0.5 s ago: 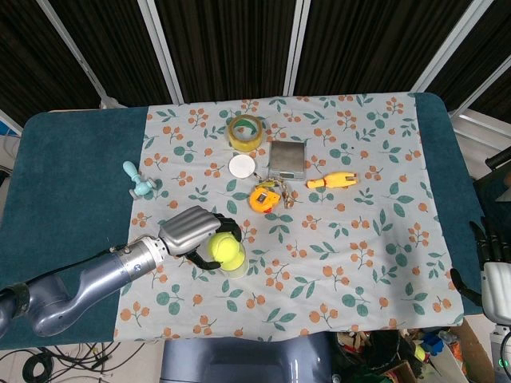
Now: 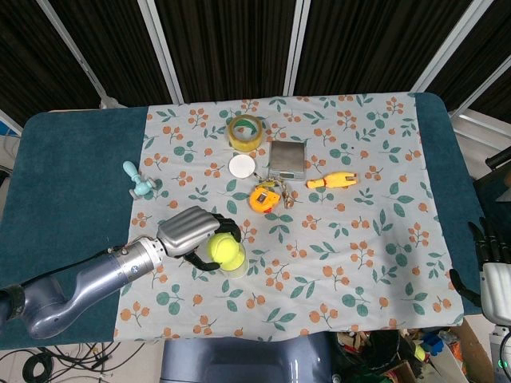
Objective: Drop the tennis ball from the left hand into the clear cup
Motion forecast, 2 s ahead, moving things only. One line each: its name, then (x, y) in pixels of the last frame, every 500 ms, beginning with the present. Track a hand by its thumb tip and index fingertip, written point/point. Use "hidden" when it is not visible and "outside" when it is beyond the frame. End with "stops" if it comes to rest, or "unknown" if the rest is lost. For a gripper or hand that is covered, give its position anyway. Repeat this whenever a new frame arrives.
yellow tennis ball: (223, 247) (224, 249) (225, 250) (230, 257) (230, 257)
left robot hand: (218, 265)/(239, 239) (219, 266)/(240, 241) (219, 267)/(244, 236) (214, 271)/(253, 218) (200, 260)/(235, 210)

